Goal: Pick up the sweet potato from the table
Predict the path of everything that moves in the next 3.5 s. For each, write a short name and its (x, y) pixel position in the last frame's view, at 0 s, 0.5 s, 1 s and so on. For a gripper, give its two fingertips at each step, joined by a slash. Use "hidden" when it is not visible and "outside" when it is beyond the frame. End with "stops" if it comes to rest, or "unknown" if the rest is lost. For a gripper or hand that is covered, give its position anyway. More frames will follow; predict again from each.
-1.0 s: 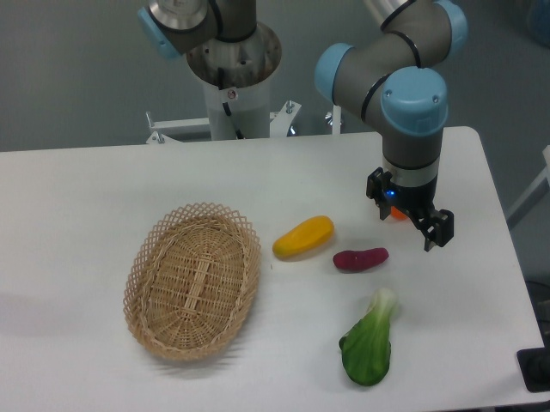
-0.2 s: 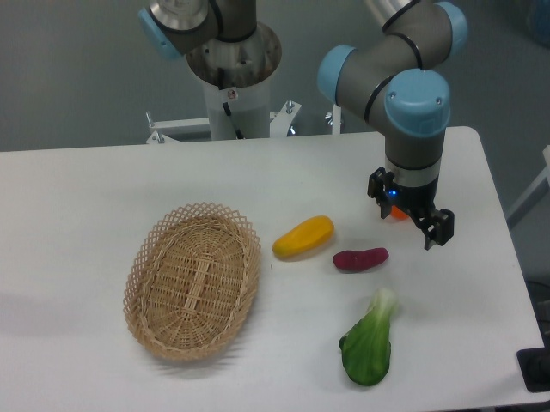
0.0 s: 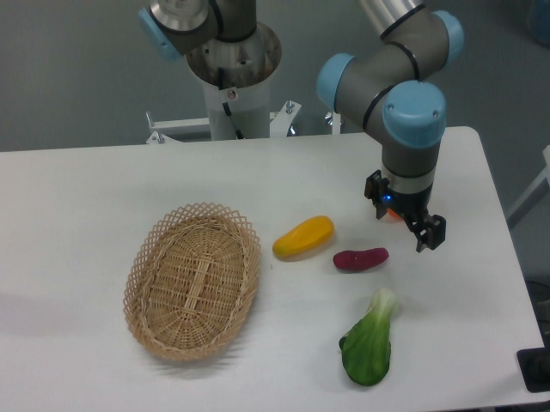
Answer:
purple sweet potato: (361, 259) (361, 259) (361, 259) (360, 259) (367, 263) (374, 268) (373, 275) (363, 275)
gripper: (421, 247)/(384, 216) (400, 259)/(368, 228) (388, 267)/(358, 236) (374, 269)/(352, 245) (368, 261)/(364, 257) (390, 264)/(386, 260) (385, 275)/(380, 272) (373, 275)/(368, 272)

